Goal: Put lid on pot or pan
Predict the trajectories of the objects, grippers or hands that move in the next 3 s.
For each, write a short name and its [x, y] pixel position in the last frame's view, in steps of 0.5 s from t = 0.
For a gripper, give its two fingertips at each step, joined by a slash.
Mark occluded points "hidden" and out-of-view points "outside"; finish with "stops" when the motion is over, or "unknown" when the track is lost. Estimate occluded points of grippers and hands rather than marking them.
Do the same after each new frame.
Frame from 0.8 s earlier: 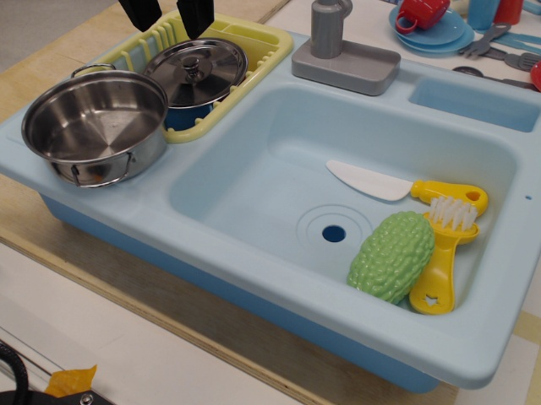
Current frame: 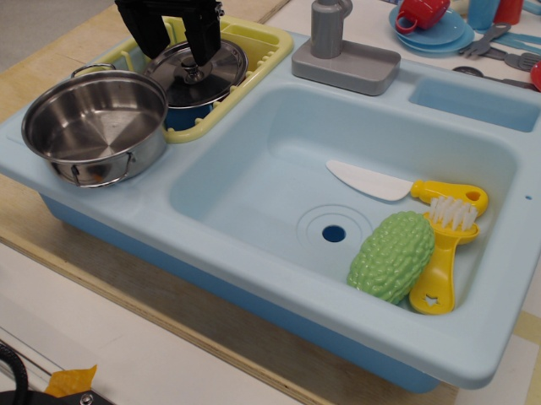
steel pot lid: [194, 73] [197, 72] [191, 55] [181, 41] [157, 57] [133, 72] [108, 88]
black robot gripper: [156, 56]/[204, 64] [178, 77]/[203, 80] [177, 65]/[197, 64] [165, 50]/[186, 47] [134, 61]/[163, 58] [102, 72]/[139, 68] [71, 84]/[116, 79]

